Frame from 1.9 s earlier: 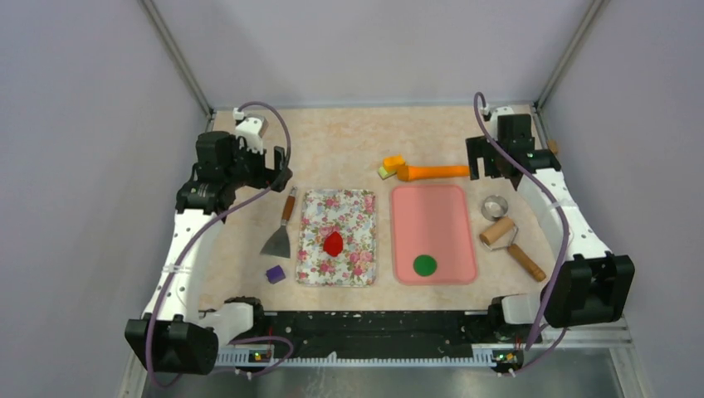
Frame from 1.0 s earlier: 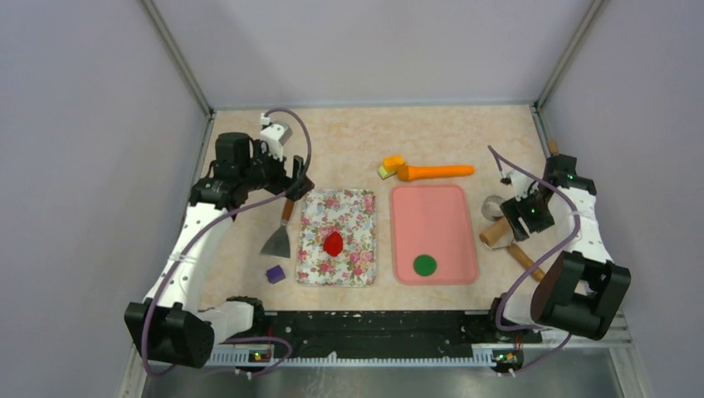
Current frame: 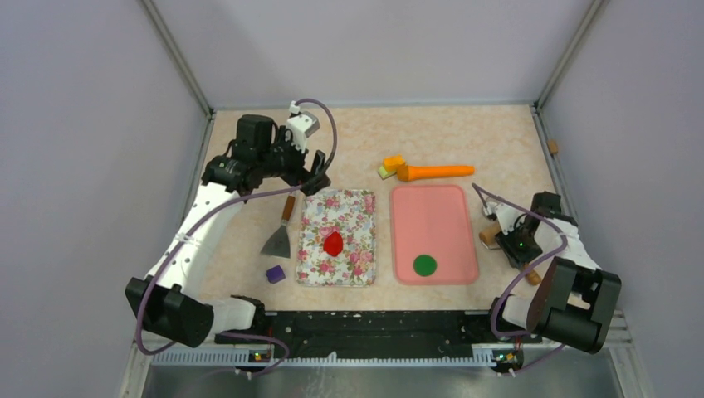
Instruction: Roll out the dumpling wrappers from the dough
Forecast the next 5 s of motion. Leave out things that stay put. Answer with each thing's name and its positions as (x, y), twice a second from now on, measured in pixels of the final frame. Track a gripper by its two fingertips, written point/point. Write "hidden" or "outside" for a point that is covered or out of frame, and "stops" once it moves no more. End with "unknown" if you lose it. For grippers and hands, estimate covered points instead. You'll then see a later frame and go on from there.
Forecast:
wooden hand roller: (508, 252) (509, 250) (501, 215) (480, 192) (461, 182) (455, 181) (454, 181) (452, 181) (415, 190) (384, 205) (382, 210)
robot's left gripper: (307, 164)/(329, 182) (314, 165)/(335, 185) (331, 177)/(348, 201) (358, 171)/(371, 202) (414, 166)/(415, 195) (437, 164)/(434, 183) (441, 170)/(439, 182) (439, 181)/(439, 181) (393, 201)/(393, 201) (371, 210)/(371, 210) (371, 212)/(371, 213)
robot's right gripper: (514, 265)/(522, 258) (514, 262)/(521, 257) (511, 226)/(518, 222) (482, 193)/(489, 192) (461, 192)/(466, 192) (455, 191)/(460, 192) (454, 189)/(459, 190) (454, 190)/(460, 190) (446, 146)/(461, 137) (394, 188)/(399, 164) (394, 208)/(395, 189)

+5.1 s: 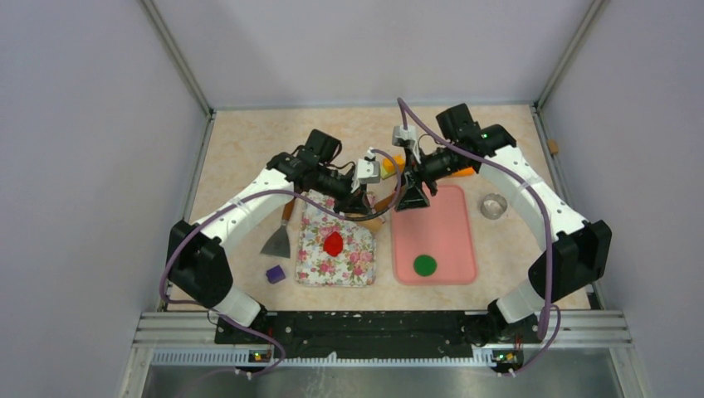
wooden hand roller: (382, 210) (381, 210) (381, 209) (380, 211) (375, 209) (365, 215) (355, 222) (345, 228) (352, 221) stops
robot's left gripper: (371, 212)/(371, 213) (372, 212)/(372, 213) (373, 212)/(373, 212) (373, 211)/(373, 212) (344, 203)/(354, 227) (285, 228)/(305, 227) (290, 248)/(303, 244) (302, 245)/(302, 245) (309, 241)/(309, 241) stops
robot's right gripper: (395, 208)/(395, 192) (392, 207)/(393, 199) (388, 206)/(390, 197) (388, 202)/(389, 196) (385, 198)/(388, 195) (365, 213)/(370, 213) (354, 212)/(359, 212) (351, 215)/(357, 215) (358, 206)/(364, 206) (369, 187)/(376, 187) (366, 198)/(371, 198)

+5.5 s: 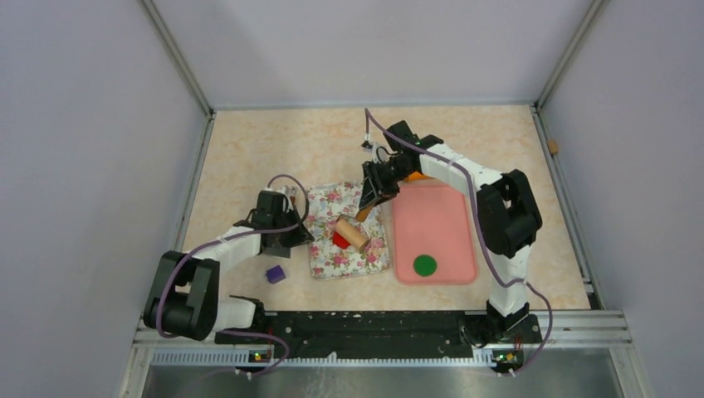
wooden hand roller: (357, 223) (354, 225) (351, 227) (349, 228) (351, 231) (346, 239) (351, 232) (357, 221) stops
robot's left gripper: (312, 238)/(312, 238) (313, 238)/(313, 238) (313, 238)/(313, 238) (313, 238)/(313, 238) (313, 237)/(313, 237) (313, 237)/(313, 237) (310, 207)/(325, 210) (351, 206)/(361, 220) (356, 201)/(365, 215) (362, 203)/(368, 210) (364, 208)/(369, 216)
robot's right gripper: (361, 208)/(367, 208) (355, 214)/(361, 213) (347, 230)/(352, 230) (355, 205)/(360, 205) (357, 211)/(363, 211) (349, 224)/(354, 224) (359, 207)/(364, 207) (364, 195)/(369, 197) (362, 196)/(367, 199) (364, 196)/(368, 199) (371, 201)/(376, 202)

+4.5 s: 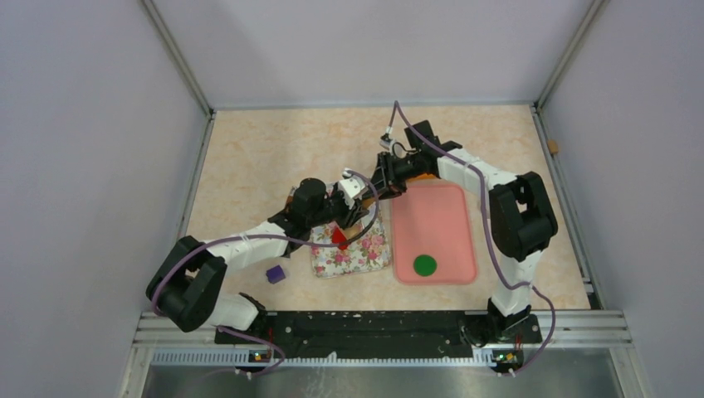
floral tray: (349, 228) (349, 228) (349, 228) (349, 228) (349, 228) (349, 228) (349, 228) (350, 226) (353, 222) (358, 215) (362, 211)
red dough: (343, 235) (343, 235) (343, 235) hidden hidden hidden hidden (345, 233) (346, 229) (350, 223) (353, 220)
robot's left gripper: (363, 203)/(368, 210) (364, 209)/(369, 216) (366, 212)/(370, 219) (360, 215)/(365, 221) (354, 218)/(361, 224) (350, 221)/(357, 227) (345, 226)/(352, 231) (348, 220)/(354, 226) (358, 214)/(364, 220) (366, 205)/(372, 210) (364, 200)/(370, 205)
robot's right gripper: (364, 197)/(369, 199) (371, 201)/(376, 202) (370, 205)/(375, 206) (366, 209)/(371, 209) (361, 212)/(366, 211) (357, 215)/(362, 214) (351, 219)/(356, 218) (353, 212)/(358, 211) (361, 206)/(367, 205) (367, 197)/(373, 195) (362, 191)/(368, 189)

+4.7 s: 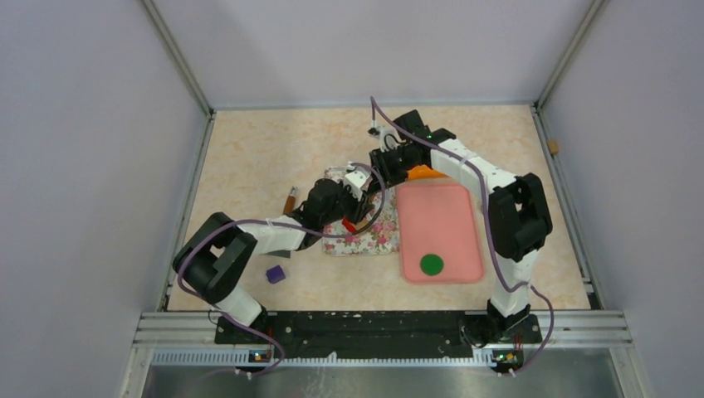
wooden hand roller: (366, 209) (366, 208) (367, 206) (371, 201) (375, 195) (378, 191) (381, 187) (377, 192) (368, 207) (362, 212) (361, 209)
robot's left gripper: (368, 200)/(374, 206) (362, 201)/(369, 206) (368, 196)/(374, 202) (371, 189)/(378, 193) (370, 186)/(377, 191) (376, 182)/(383, 187) (382, 177)/(389, 181) (372, 184)/(378, 189) (366, 197)/(372, 202) (359, 204)/(366, 209) (340, 196)/(352, 210)
robot's right gripper: (369, 193)/(375, 191) (362, 191)/(367, 189) (367, 188)/(373, 185) (368, 180)/(374, 177) (368, 177)/(373, 174) (373, 174)/(379, 171) (379, 169)/(385, 166) (370, 175)/(376, 173) (365, 189)/(370, 186) (360, 197)/(364, 194) (357, 191)/(362, 189)

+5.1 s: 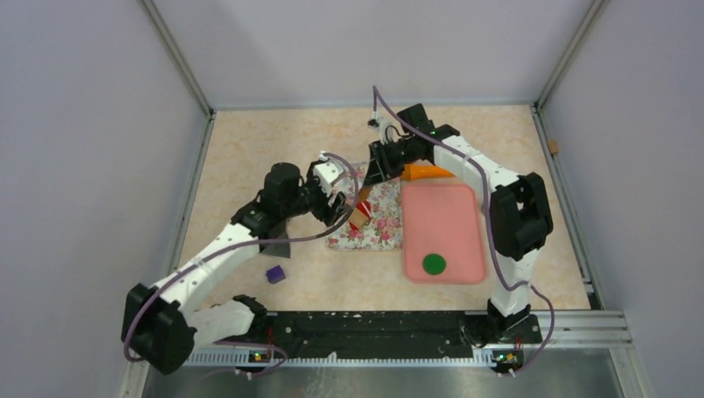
wooden hand roller: (364, 204) (373, 189) (370, 189) (365, 197) (361, 204) (358, 210) (356, 211) (353, 212) (351, 213) (346, 217) (338, 225)
floral tray: (365, 206) (365, 206) (365, 206) (360, 209) (354, 212) stops
red dough: (359, 214) (359, 214) (359, 214) (354, 218) (350, 222) stops
robot's left gripper: (334, 188)/(350, 207) (317, 195)/(333, 194) (328, 207)/(335, 205) (322, 225)/(322, 225) (318, 235)/(318, 235) stops
robot's right gripper: (364, 185)/(369, 183) (377, 179)/(380, 172) (369, 184)/(372, 175) (382, 187)/(390, 185) (372, 178)/(380, 179) (367, 190)/(374, 191) (361, 191)/(368, 191) (359, 193)/(366, 192) (352, 194)/(358, 192) (350, 199)/(355, 196) (343, 210)/(349, 207)

